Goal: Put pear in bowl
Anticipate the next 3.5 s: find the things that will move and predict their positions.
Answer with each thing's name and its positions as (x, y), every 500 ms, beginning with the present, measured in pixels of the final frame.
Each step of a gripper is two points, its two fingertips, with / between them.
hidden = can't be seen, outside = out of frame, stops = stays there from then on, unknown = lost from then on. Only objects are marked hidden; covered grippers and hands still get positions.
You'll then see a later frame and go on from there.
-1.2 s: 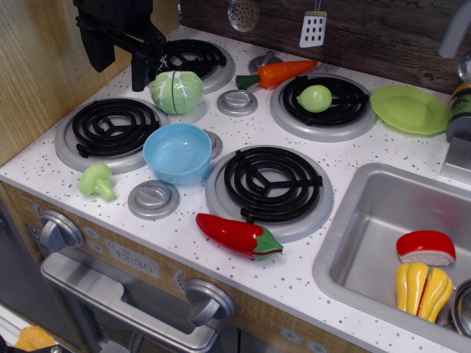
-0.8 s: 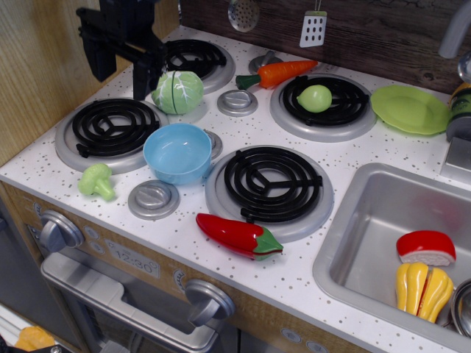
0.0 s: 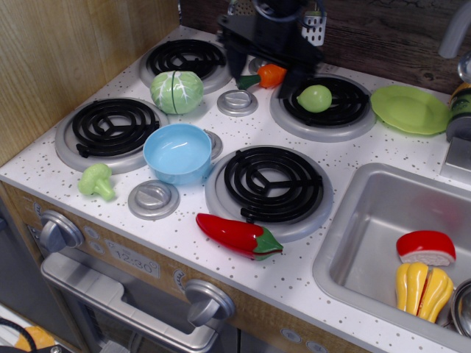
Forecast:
small green toy pear: (315, 99) (314, 98) (307, 94) (300, 92) (253, 78) (204, 71) (185, 110) (167, 150)
black robot gripper: (235, 77)/(284, 98) (271, 84)/(314, 99) (278, 92)/(314, 104) (282, 98)/(313, 108) (232, 84)/(266, 97) (182, 74)/(219, 92) (169, 99)/(211, 116) (157, 123)/(203, 140)

